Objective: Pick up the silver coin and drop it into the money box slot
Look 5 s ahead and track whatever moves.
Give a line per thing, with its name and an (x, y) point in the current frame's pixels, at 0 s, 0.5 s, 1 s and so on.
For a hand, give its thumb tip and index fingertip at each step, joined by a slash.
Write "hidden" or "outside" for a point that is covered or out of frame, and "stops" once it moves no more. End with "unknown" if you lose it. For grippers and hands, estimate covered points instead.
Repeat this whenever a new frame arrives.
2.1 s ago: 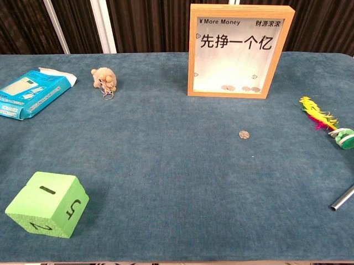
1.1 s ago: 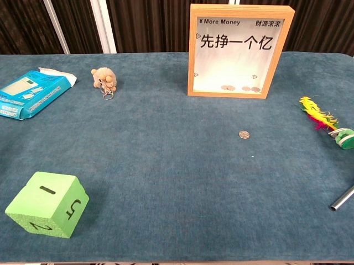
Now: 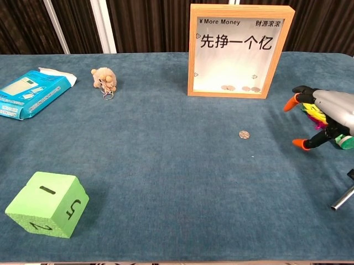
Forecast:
metal tube: (343, 198) (341, 193) (338, 187) (336, 185) (336, 183) (336, 181) stops
robot hand with orange fingertips: (293, 142)/(285, 110) (279, 144)/(271, 120) (266, 142)/(259, 123) (258, 144)/(252, 126) (252, 144)/(247, 130) (247, 143)/(243, 132) (246, 143)/(242, 132) (244, 142)/(240, 131) (243, 141)/(239, 130) (243, 140)/(242, 131) (245, 135)/(248, 131)

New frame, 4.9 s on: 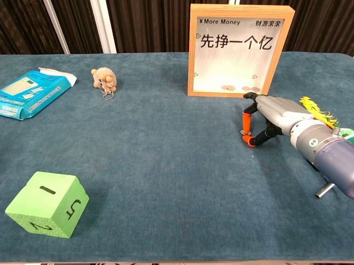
silver coin: (246, 132) (249, 125) (249, 124) (273, 84) (309, 40) hidden hidden hidden hidden hidden (240, 1)
robot hand with orange fingertips: (244, 137)/(247, 132) (249, 127)/(252, 124) (249, 125)/(252, 122) (274, 86)/(278, 82) (310, 42)/(315, 36) outside outside outside outside outside outside

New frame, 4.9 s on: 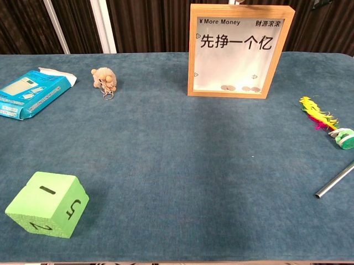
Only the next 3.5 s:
silver coin: (240, 1) (241, 1) (243, 2) (244, 3) (238, 45) (235, 87) stops

